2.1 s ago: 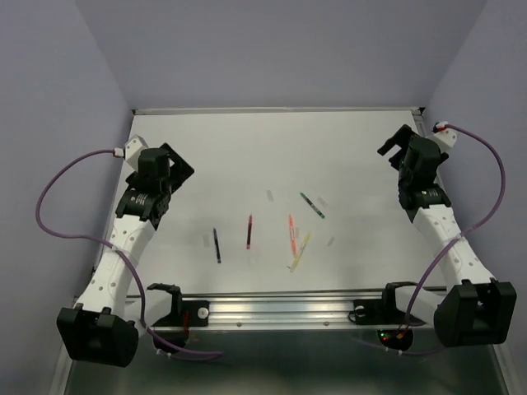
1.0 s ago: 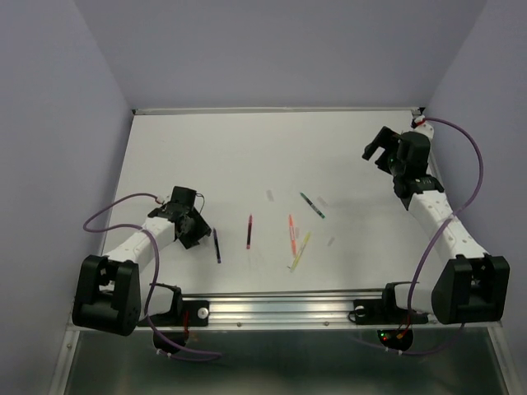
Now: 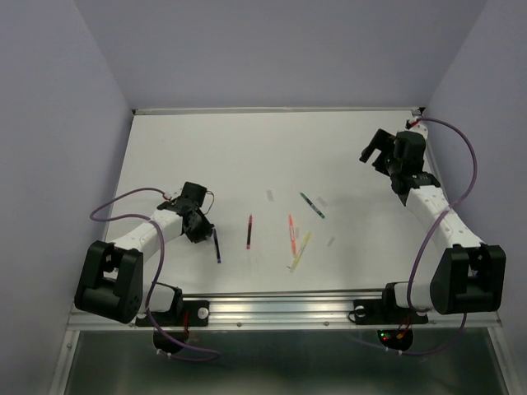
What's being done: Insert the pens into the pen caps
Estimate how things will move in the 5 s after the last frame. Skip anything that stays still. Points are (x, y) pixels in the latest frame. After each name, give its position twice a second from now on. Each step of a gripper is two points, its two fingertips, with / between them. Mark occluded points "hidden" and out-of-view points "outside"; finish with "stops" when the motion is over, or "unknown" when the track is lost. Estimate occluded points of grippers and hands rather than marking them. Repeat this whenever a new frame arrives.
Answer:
purple pen: (217, 245) (217, 245) (217, 245) (217, 245) (217, 245) (218, 243) (226, 227) (234, 211) (230, 207) (226, 198) (225, 193)
clear pen cap: (206, 240) (203, 232) hidden hidden hidden hidden hidden (189, 171) (207, 170) stops
robot's left gripper: (205, 237)/(208, 235) (201, 231)/(203, 229) (190, 208)/(193, 205) (145, 190)/(147, 186) (145, 189)/(147, 186) (145, 189)/(146, 186) (149, 187)/(151, 184) (183, 170)/(186, 167) (202, 168)/(205, 166) stops
robot's right gripper: (364, 151)/(389, 163) (320, 162)/(345, 161) (272, 207)/(292, 190) (225, 236)/(246, 220) (209, 244)/(226, 230) (217, 242)/(221, 239) (219, 240)/(220, 239) (232, 210)/(233, 208) (226, 208)/(228, 207) (223, 199)/(224, 197) (223, 193)/(225, 191)

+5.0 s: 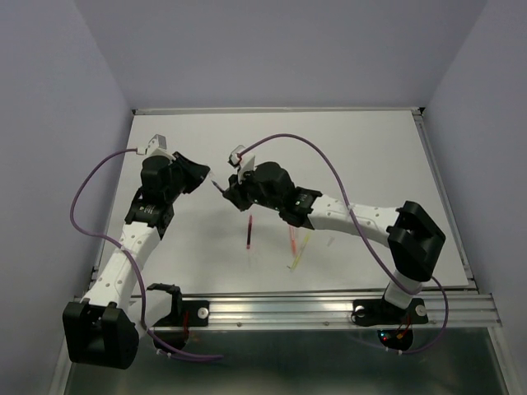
purple pen: (225, 193) (226, 193) (226, 191) (223, 188) (223, 186) (229, 182) (238, 182) (243, 180) (245, 176) (266, 148) (318, 134)
clear pen cap: (210, 171) (210, 171) (210, 171) (210, 170) (211, 166) (219, 162) (229, 162) (233, 161) (235, 157) (261, 126) (303, 104)
robot's left gripper: (205, 169)/(207, 167) (205, 169)/(207, 167) (205, 169)/(207, 167) (204, 169)/(206, 167) (206, 167)/(209, 165) (215, 162)/(217, 161) (226, 163)/(228, 163) (232, 163)/(234, 162) (232, 159)/(234, 158) (234, 180)/(249, 175) (224, 174)/(246, 166)
robot's right gripper: (223, 193)/(225, 191) (224, 192)/(226, 191) (223, 190)/(225, 188) (219, 187)/(221, 186) (220, 182)/(221, 181) (225, 177)/(226, 176) (236, 177)/(237, 176) (241, 175)/(242, 174) (242, 172)/(243, 171) (255, 138)/(257, 137) (324, 124)/(326, 124)

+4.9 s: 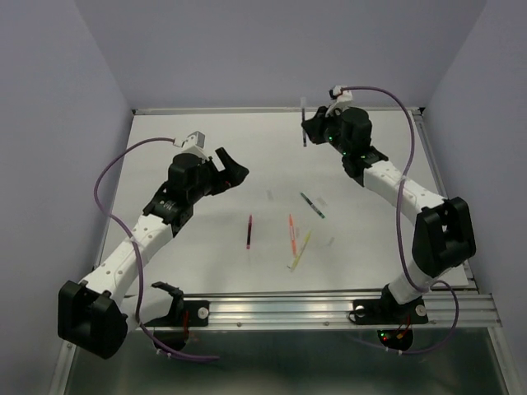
purple pen: (304, 126) (375, 169) (377, 173) (377, 173) hidden hidden hidden (377, 173) (377, 173) hidden hidden
green pen: (312, 205) (312, 205) (312, 205) (312, 205) (312, 205) (312, 205) (311, 206) (310, 207) (310, 207) (325, 182) hidden
clear pen cap: (303, 104) hidden (378, 159) (378, 159) hidden hidden hidden (378, 159) (378, 159) (378, 159) hidden
robot's left gripper: (225, 178)/(247, 170) (226, 175)/(249, 168) (226, 180)/(250, 174) (228, 180)/(251, 174) (228, 180)/(251, 174) (227, 180)/(250, 173) (227, 180)/(250, 174) (227, 180)/(250, 174) (226, 182)/(250, 176) (227, 182)/(250, 176) (265, 174)/(288, 165)
robot's right gripper: (302, 122)/(304, 122) (373, 163)/(375, 164) (369, 170)/(384, 171) (364, 162)/(389, 164) (301, 184)/(323, 174) (306, 190)/(330, 181) (303, 201)/(323, 192) (300, 213)/(314, 206) (307, 209)/(312, 206) (309, 204)/(311, 203) (369, 155)/(371, 156)

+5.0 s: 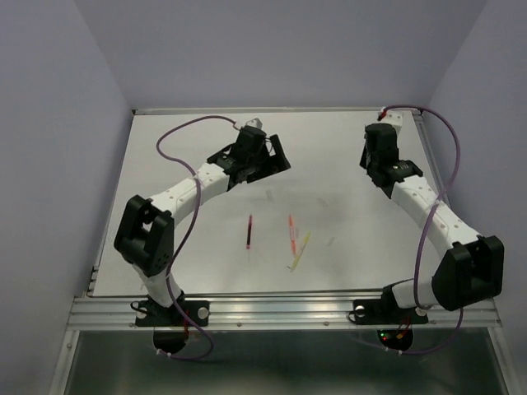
green pen: hidden hidden hidden hidden hidden hidden hidden (378, 161) (360, 160) (307, 181) (291, 167)
clear pen cap: (322, 202) (322, 202) (322, 202) (322, 202) (322, 202) (322, 202) (321, 202) (313, 197) hidden (277, 124) (278, 135)
robot's left gripper: (265, 174)/(289, 166) (305, 188)/(328, 178) (308, 196)/(326, 183) (312, 203)/(324, 194) (314, 203)/(322, 197) (317, 205)/(323, 200) (315, 203)/(318, 201) (310, 198)/(313, 196) (298, 171)/(301, 169) (271, 119)/(274, 118) (273, 132)/(277, 131)
robot's right gripper: (369, 155)/(371, 156) (383, 157)/(385, 158) (390, 161)/(392, 161) (393, 162)/(396, 163) (394, 164)/(396, 164) (394, 165)/(396, 166) (394, 166)/(396, 166) (387, 161)/(389, 162) (358, 160)/(360, 160) (303, 182)/(305, 182) (288, 168)/(289, 167)

